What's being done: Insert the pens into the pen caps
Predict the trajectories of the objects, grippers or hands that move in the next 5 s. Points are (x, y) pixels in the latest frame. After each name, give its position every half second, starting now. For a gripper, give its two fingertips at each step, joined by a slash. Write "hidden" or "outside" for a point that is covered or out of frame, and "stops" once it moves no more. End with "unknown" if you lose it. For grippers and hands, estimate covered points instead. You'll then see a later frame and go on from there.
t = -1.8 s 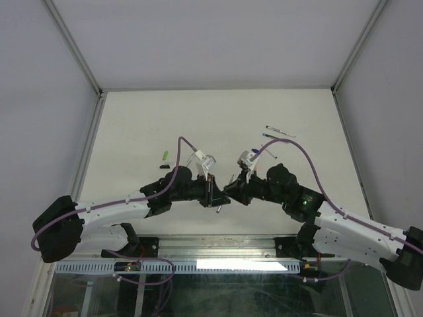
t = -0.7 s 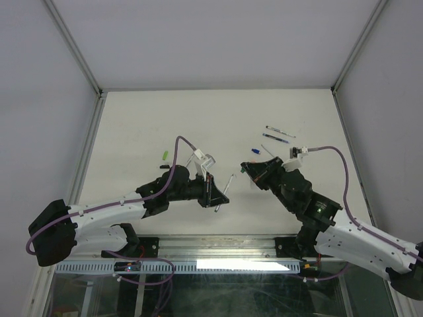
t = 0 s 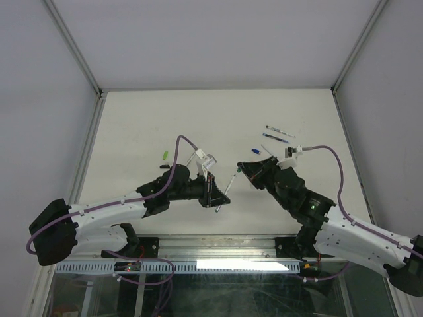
white pen with dark end: (226, 193) (227, 193) (227, 193) (227, 193) (226, 192) (226, 191) (226, 189) (220, 187) (205, 202) (205, 199) (210, 187)
dark green pen cap: (239, 170) (237, 171) (238, 172) (237, 174) (235, 173) (233, 173) (232, 172) (226, 171) hidden hidden hidden
robot's left gripper: (229, 200)/(230, 200) (230, 200)/(231, 200) (230, 200)/(231, 201) (230, 200)/(231, 201) (230, 200)/(231, 200) (230, 195)/(231, 196) (231, 191)/(232, 192) (227, 184)/(229, 185) (211, 203)/(212, 204) (198, 215)/(199, 216) (213, 196)/(214, 197)
robot's right gripper: (240, 164)/(240, 164) (238, 165)/(238, 165) (238, 167)/(239, 167) (237, 169)/(237, 169) (234, 170)/(234, 170) (232, 169)/(232, 169) (230, 169)/(231, 169) (224, 164)/(225, 164) (212, 187)/(213, 187) (204, 201)/(205, 201) (211, 178)/(212, 178)

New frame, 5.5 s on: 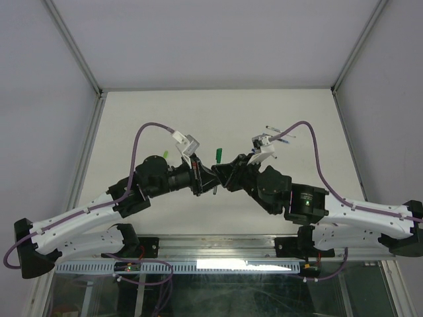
white pen with dark end: (217, 174) (218, 177) (220, 180) (221, 183) (220, 172) (218, 160) (214, 157) (209, 160) hidden hidden hidden
dark green pen cap: (219, 155) (221, 159) (223, 163) (225, 166) hidden hidden hidden hidden hidden hidden hidden
white pen with lime end: hidden hidden hidden hidden hidden (191, 158) (191, 158) (191, 158) (193, 161) (195, 165) (197, 168)
robot's left gripper: (223, 176)/(224, 177) (224, 169)/(225, 170) (227, 175)/(227, 176) (229, 186)/(229, 188) (227, 173)/(228, 174) (220, 163)/(221, 163) (213, 160)/(215, 160) (206, 162)/(211, 162) (204, 159)/(211, 160) (182, 148)/(191, 149) (183, 158)/(192, 160)
robot's right gripper: (213, 167)/(216, 167) (218, 169)/(223, 168) (232, 179)/(237, 177) (229, 184)/(238, 182) (243, 180)/(255, 184) (250, 181)/(262, 186) (251, 183)/(263, 188) (251, 186)/(263, 191) stops

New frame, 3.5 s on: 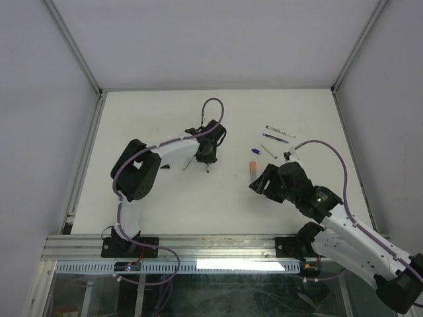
white pen with lime end: (191, 158) (193, 162) (195, 165) (197, 168) (199, 171) (201, 174) (203, 177) (205, 180) (207, 184) (208, 186) hidden
robot's left gripper: (206, 162)/(211, 162) (204, 158)/(210, 159) (181, 149)/(191, 149) (183, 159)/(192, 160) (185, 163)/(188, 163) (188, 182)/(190, 182) (192, 195)/(195, 195) (188, 191)/(194, 192) (174, 192)/(181, 191) (174, 194)/(182, 193) (189, 193)/(198, 192)
robot's right gripper: (251, 186)/(263, 191) (252, 186)/(263, 191) (251, 188)/(263, 192) (251, 188)/(262, 193) (250, 189)/(262, 194) (248, 190)/(260, 194) (233, 192)/(244, 197) (214, 190)/(224, 192) (204, 187)/(213, 186) (209, 185)/(210, 184) (210, 187)/(211, 187)

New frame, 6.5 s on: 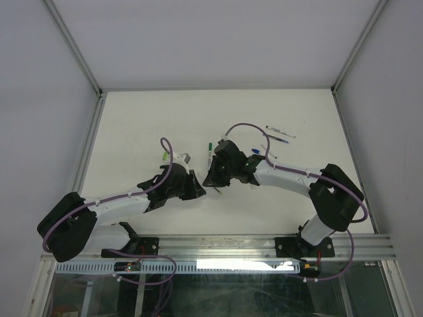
white pen with lime end: (210, 184) (215, 179) (213, 183) (208, 189) (204, 195) (200, 199) (198, 200) (196, 202) (196, 202) (199, 200) (202, 197)
robot's left gripper: (201, 192)/(205, 192) (190, 190)/(196, 189) (187, 193)/(193, 192) (187, 193)/(193, 191) (188, 195)/(196, 193) (191, 196)/(199, 195) (187, 192)/(194, 190) (184, 192)/(191, 190) (182, 196)/(189, 194) (187, 200)/(195, 198) (195, 199)/(203, 198)
robot's right gripper: (204, 184)/(205, 184) (207, 176)/(214, 174) (210, 178)/(215, 175) (206, 178)/(207, 178) (201, 188)/(202, 188) (196, 186)/(197, 186) (198, 190)/(204, 189) (198, 196)/(205, 195) (196, 196)/(200, 196) (200, 194)/(201, 194) (203, 191)/(203, 191)

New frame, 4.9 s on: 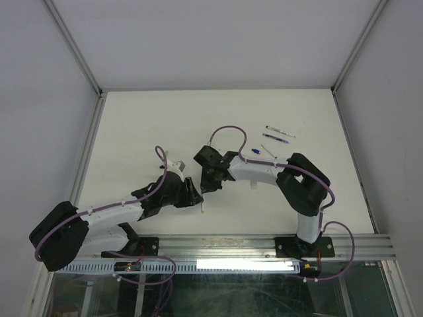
robot's left gripper: (194, 200)/(202, 199) (196, 196)/(204, 195) (189, 197)/(196, 196) (185, 199)/(193, 198) (185, 200)/(193, 198) (185, 200)/(193, 199) (185, 201)/(193, 199) (185, 201)/(193, 199) (186, 200)/(194, 198) (186, 200)/(194, 198) (189, 199)/(197, 197)
robot's right gripper: (203, 191)/(203, 191) (204, 193)/(206, 193) (199, 194)/(203, 194) (196, 194)/(201, 194) (202, 195)/(207, 194) (228, 176)/(234, 176) (269, 167)/(276, 167) (274, 173)/(279, 173) (274, 175)/(275, 175) (247, 178)/(249, 178) (226, 184)/(227, 184)

